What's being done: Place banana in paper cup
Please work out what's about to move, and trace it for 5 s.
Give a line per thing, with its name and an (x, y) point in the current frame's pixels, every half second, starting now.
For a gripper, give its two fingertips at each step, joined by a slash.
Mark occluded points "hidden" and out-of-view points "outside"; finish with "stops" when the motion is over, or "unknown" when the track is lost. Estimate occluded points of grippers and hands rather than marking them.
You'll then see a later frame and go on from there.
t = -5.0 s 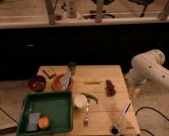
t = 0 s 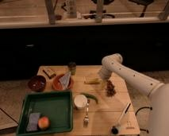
robot's right gripper: (101, 90)/(98, 75) (101, 90)/(98, 76) (101, 91)/(98, 77) (102, 91)/(98, 78) (102, 92)/(98, 78) (102, 92)/(99, 78) (103, 93)/(99, 79) stops

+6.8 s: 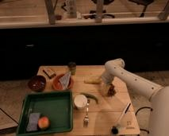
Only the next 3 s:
robot's right gripper: (104, 93)/(100, 79) (104, 93)/(100, 79) (102, 92)/(97, 78) (100, 91)/(94, 78) (97, 87)/(95, 83) (96, 85)/(96, 84) (98, 83)/(97, 82)

